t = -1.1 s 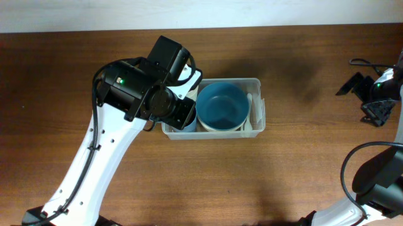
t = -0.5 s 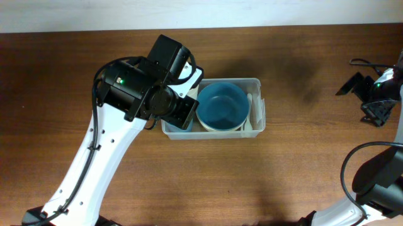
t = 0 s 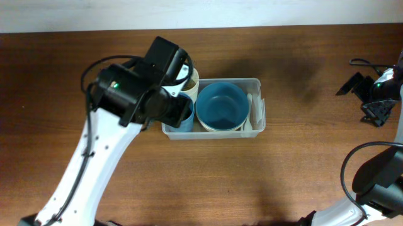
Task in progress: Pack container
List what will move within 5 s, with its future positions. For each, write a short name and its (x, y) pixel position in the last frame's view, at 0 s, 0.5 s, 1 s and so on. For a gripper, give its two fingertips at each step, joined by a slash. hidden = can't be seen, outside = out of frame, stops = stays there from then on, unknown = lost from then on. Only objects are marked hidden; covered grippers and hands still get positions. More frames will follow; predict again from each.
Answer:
robot's left gripper: (163, 104)/(184, 113) (131, 100)/(170, 119) (112, 95)/(154, 110) (123, 109)/(159, 119) (132, 112)/(165, 120) (120, 123)/(154, 128) (107, 133)/(143, 135) (106, 141)/(141, 143) stops

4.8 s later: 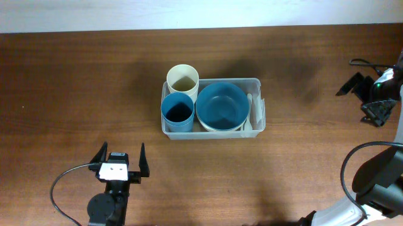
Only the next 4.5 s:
robot's right gripper: (337, 94)/(359, 117) (329, 97)/(357, 116) (285, 60)/(320, 66) (315, 51)/(355, 61) (300, 118)/(331, 125) (290, 135)/(318, 140) (282, 138)/(312, 139) (278, 140)/(311, 137) stops

